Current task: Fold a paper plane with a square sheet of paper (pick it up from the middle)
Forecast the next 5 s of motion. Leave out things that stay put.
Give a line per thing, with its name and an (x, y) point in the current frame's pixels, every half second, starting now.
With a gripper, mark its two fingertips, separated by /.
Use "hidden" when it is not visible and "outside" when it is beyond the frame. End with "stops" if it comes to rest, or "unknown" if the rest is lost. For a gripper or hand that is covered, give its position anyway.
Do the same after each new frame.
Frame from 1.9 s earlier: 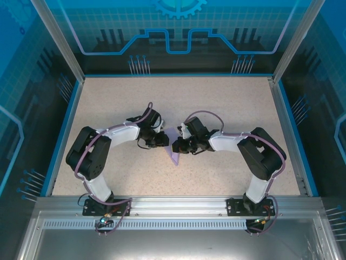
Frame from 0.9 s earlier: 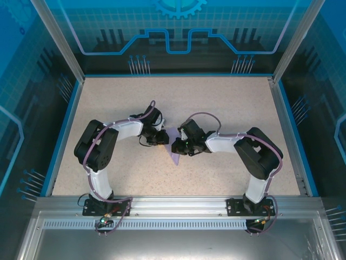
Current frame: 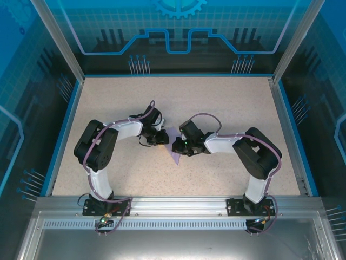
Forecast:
robot's left gripper: (165, 144)/(167, 144) (165, 144)/(167, 144) (165, 144)/(167, 144) (164, 144)/(167, 143) (163, 140)/(167, 139) (165, 143)/(168, 142) (169, 147)/(170, 147) (168, 151)/(169, 151) stops

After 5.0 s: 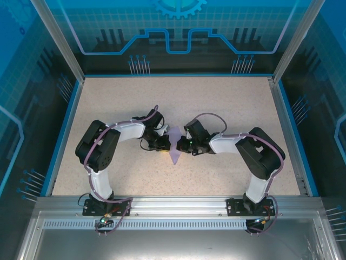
robot's left gripper: (168, 151)/(168, 151) (167, 150)/(168, 150) (165, 147)/(167, 147) (167, 148)/(171, 148) (173, 153)/(177, 153) (172, 155)/(175, 155) (168, 156)/(172, 157) (169, 152)/(172, 152) (174, 155)/(177, 156) (173, 156)/(176, 157) (172, 157)/(175, 157)

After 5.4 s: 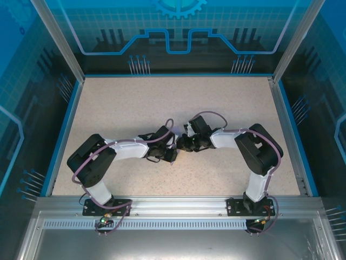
robot's left gripper: (172, 157)/(174, 157) (172, 156)/(174, 157) (172, 156)/(173, 157) (171, 155)/(172, 156) (170, 154)/(172, 155) (170, 154)/(172, 155) (170, 155)/(172, 156) (167, 158)/(170, 158) (164, 163)/(166, 164) (156, 165)/(159, 165) (166, 149)/(169, 149)
robot's right gripper: (177, 147)/(178, 148) (179, 148)/(179, 148) (179, 150)/(179, 150) (182, 143)/(182, 143) (185, 140)/(185, 140) (176, 143)/(176, 143) (176, 146)/(176, 146) (176, 146)/(176, 146) (176, 146)/(176, 146) (176, 146)/(176, 146) (177, 144)/(179, 145)

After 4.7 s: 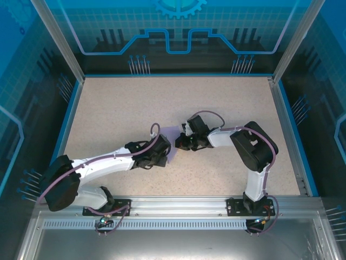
robot's left gripper: (160, 157)/(162, 158) (167, 148)/(170, 148) (166, 147)/(169, 147) (163, 147)/(167, 148) (162, 141)/(168, 142) (165, 146)/(168, 146) (163, 149)/(165, 149) (165, 149)/(167, 149) (170, 150)/(172, 150) stops
robot's right gripper: (176, 146)/(176, 146) (179, 140)/(182, 141) (181, 141)/(185, 143) (179, 142)/(183, 143) (179, 141)/(182, 142) (178, 141)/(181, 142) (176, 143)/(179, 145) (175, 146)/(176, 147) (179, 146)/(179, 146) (182, 149)/(183, 149) (179, 146)/(181, 147)

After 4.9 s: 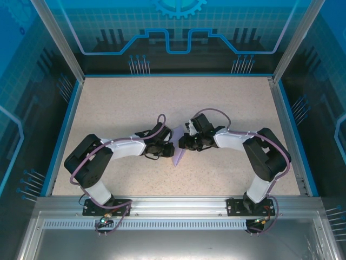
robot's right gripper: (179, 146)/(181, 147) (179, 146)/(182, 146) (181, 146)/(183, 146) (180, 146)/(180, 146) (177, 146)/(177, 146) (175, 146)/(176, 146) (174, 147)/(176, 147) (174, 148)/(175, 148) (173, 148)/(174, 148) (171, 148)/(174, 149) (170, 148)/(173, 148)

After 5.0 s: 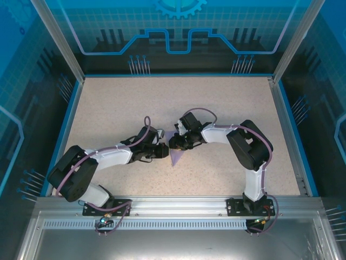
robot's left gripper: (166, 152)/(168, 152) (166, 154)/(170, 153) (170, 156)/(173, 156) (170, 156)/(171, 156) (170, 156)/(171, 156) (170, 156)/(171, 156) (170, 156)/(171, 156) (168, 156)/(171, 156) (171, 148)/(175, 148) (171, 150)/(173, 150) (171, 152)/(172, 152)
robot's right gripper: (170, 148)/(173, 148) (169, 148)/(173, 148) (170, 148)/(173, 149) (170, 148)/(173, 149) (170, 145)/(175, 146) (172, 139)/(175, 139) (172, 140)/(174, 141) stops

